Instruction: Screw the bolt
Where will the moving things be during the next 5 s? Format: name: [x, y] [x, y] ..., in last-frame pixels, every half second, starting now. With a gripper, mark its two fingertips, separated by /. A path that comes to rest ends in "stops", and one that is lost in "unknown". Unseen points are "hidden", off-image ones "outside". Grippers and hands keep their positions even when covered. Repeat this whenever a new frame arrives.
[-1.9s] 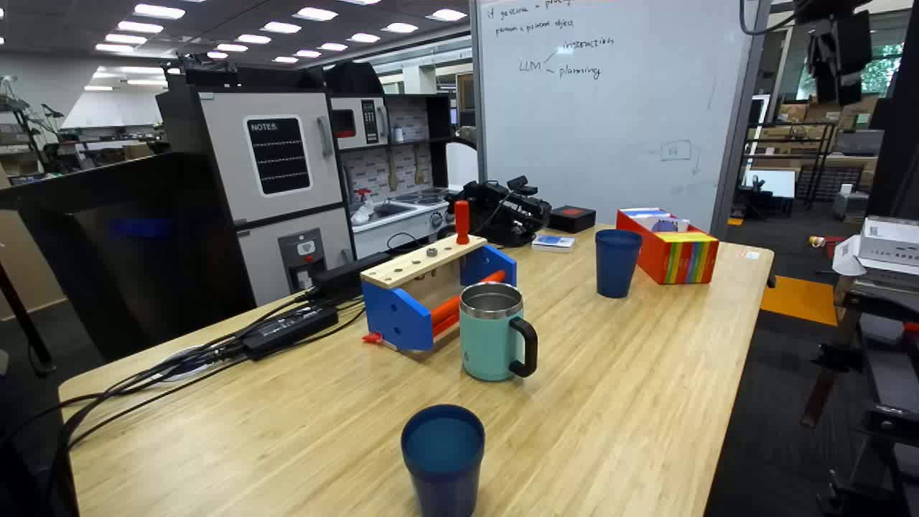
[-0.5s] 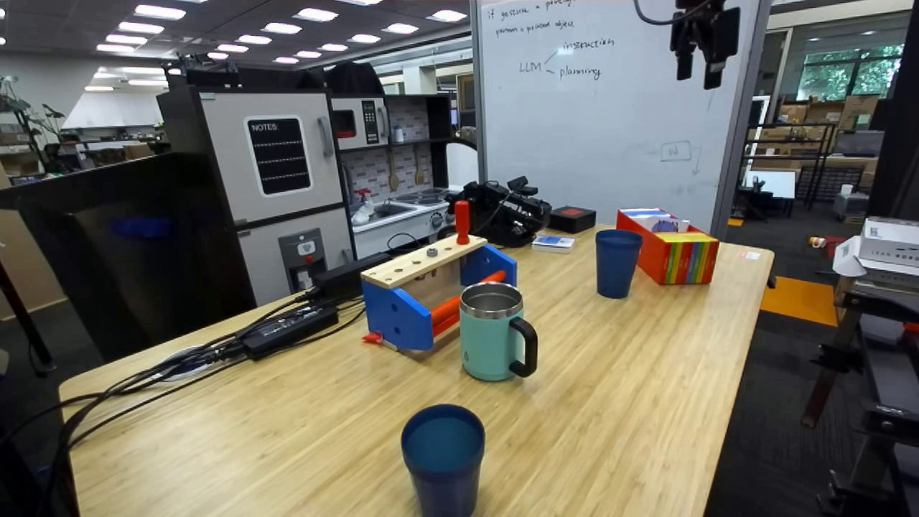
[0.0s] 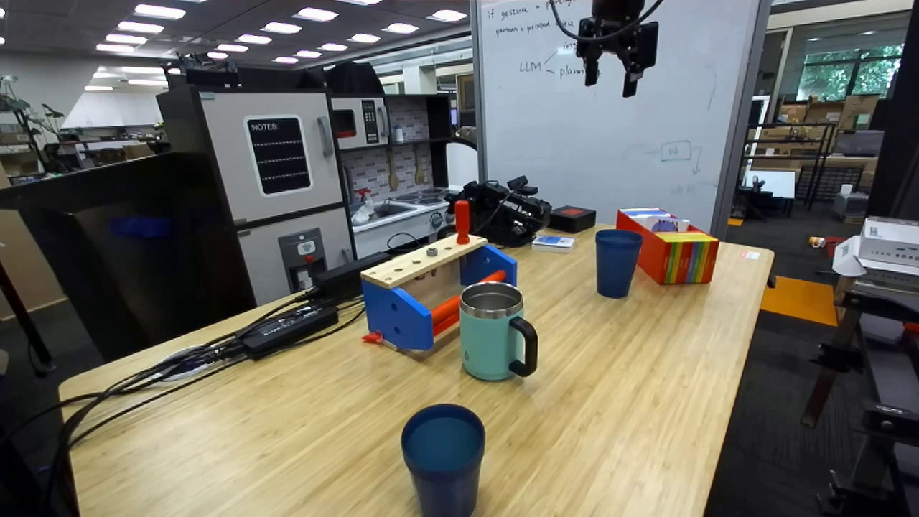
gripper: [591, 83]/[628, 94] [560, 86]/[599, 96] [554, 92]/[593, 103] [503, 123]/[536, 142] [428, 127]/[464, 150] [410, 137]/[458, 151] [427, 133]/[482, 135] [429, 136]/[483, 137] [421, 165]/[470, 160] [435, 188]/[472, 191] [412, 201]/[444, 216]

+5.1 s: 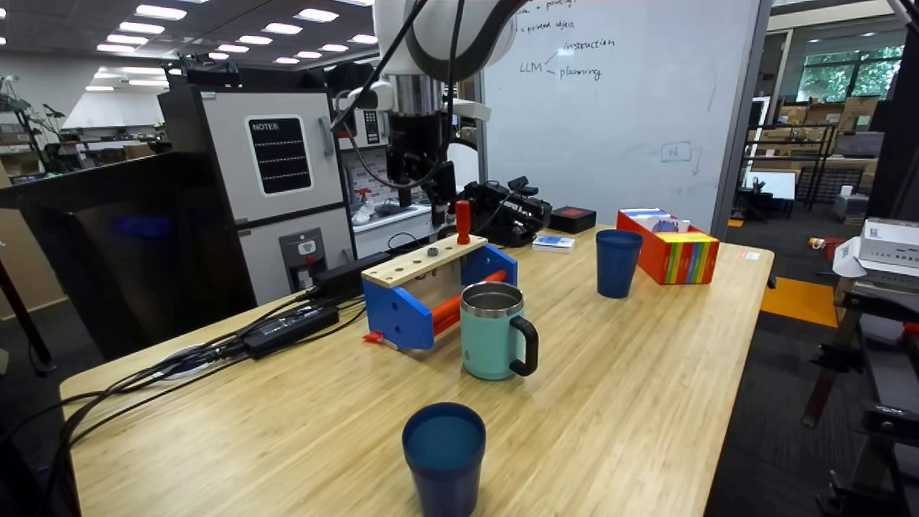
gripper: [406, 206]/[438, 222] [410, 219]/[440, 238] [417, 223]/[446, 242] [415, 223]/[445, 242] [417, 226]/[447, 245] [430, 237]/[455, 252] [424, 238]/[446, 251] [398, 232]/[411, 241] [392, 223]/[420, 239] [433, 240]/[459, 254] [435, 242]/[461, 256]

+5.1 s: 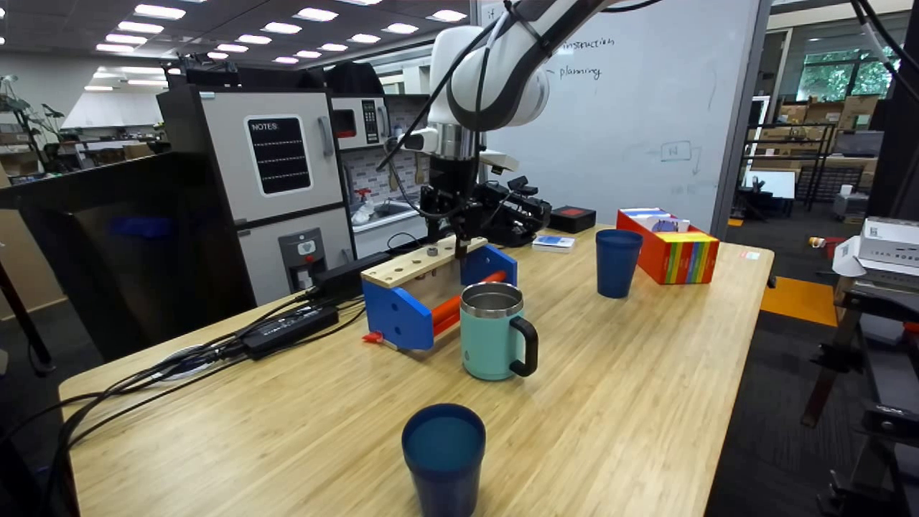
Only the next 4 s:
gripper: [434, 241]/[460, 256] [427, 240]/[455, 256] [422, 243]/[447, 256] [431, 248]/[443, 253] [433, 249]/[439, 252] [434, 249]/[438, 252] [430, 245]/[435, 255] [428, 235]/[435, 254] [421, 227]/[432, 247]

